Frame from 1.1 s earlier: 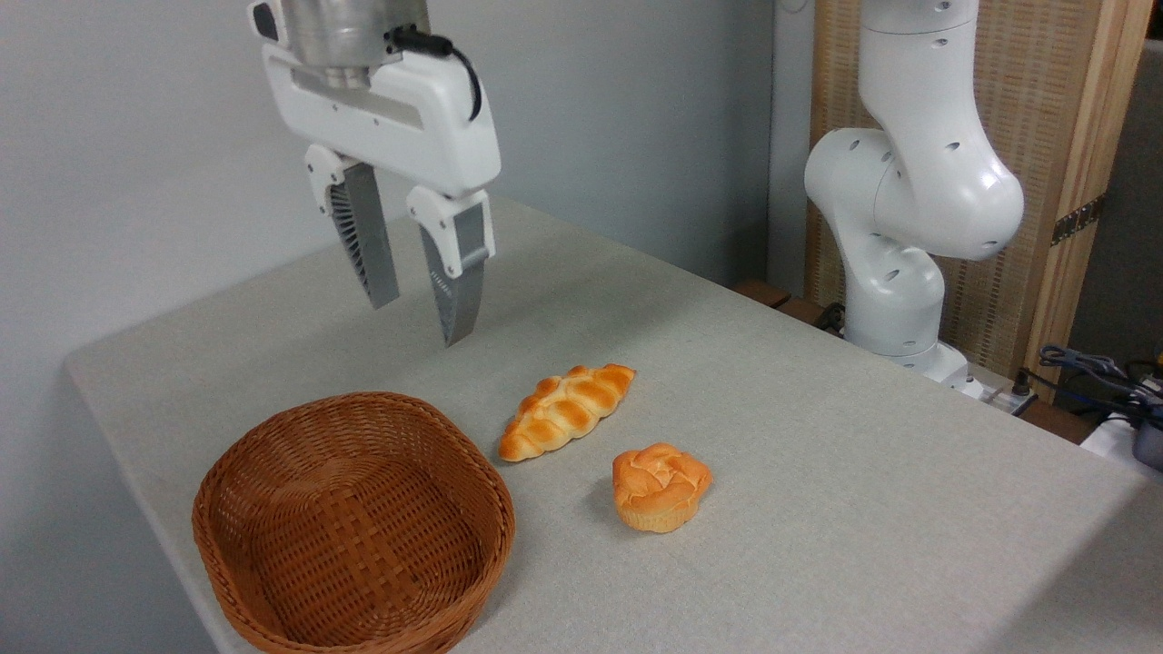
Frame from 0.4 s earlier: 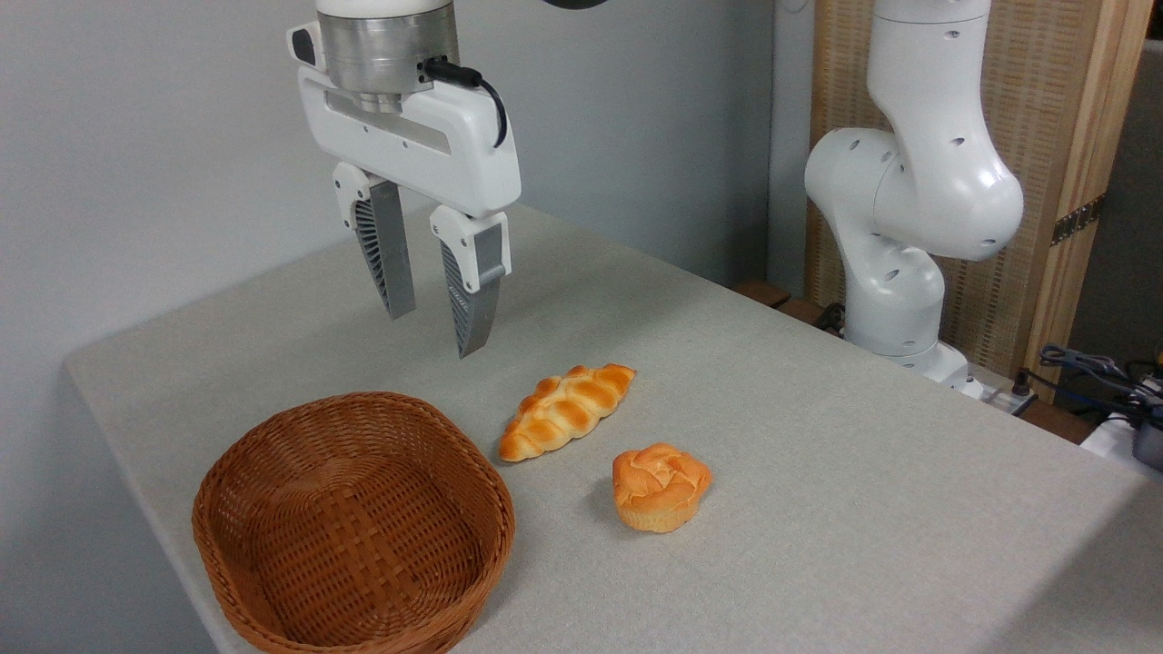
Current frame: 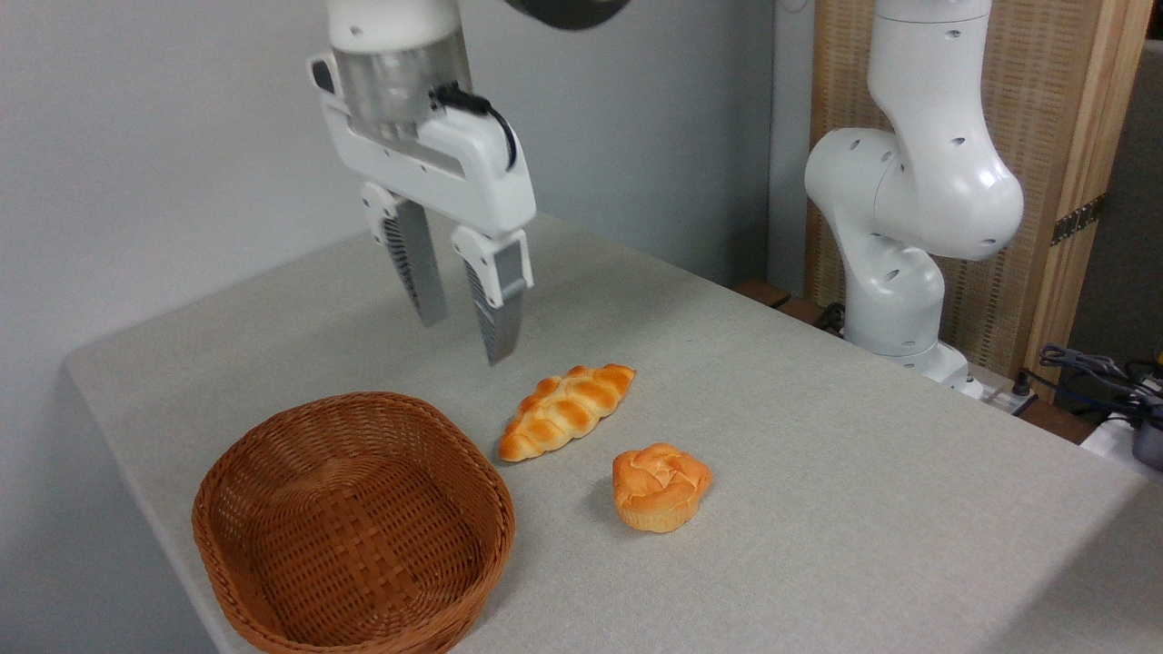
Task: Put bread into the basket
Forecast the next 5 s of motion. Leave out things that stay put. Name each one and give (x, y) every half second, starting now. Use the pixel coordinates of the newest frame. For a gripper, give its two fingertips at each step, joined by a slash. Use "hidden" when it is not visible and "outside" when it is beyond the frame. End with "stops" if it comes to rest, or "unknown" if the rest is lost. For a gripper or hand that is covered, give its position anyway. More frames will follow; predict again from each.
long braided bread: (567, 411) (567, 411) (567, 411) (567, 411) (567, 411) (566, 403) (536, 364) (407, 346) (327, 399) (331, 419) (358, 509)
robot gripper: (434, 322)/(500, 360) (512, 352)/(565, 387) (536, 378)/(581, 416) (543, 394)/(583, 431) (547, 396)/(574, 423) (548, 389)/(569, 411) (519, 347)/(539, 368) (395, 329)/(413, 350) (318, 381)/(335, 408) (315, 380)/(336, 412) (299, 352)/(336, 408)

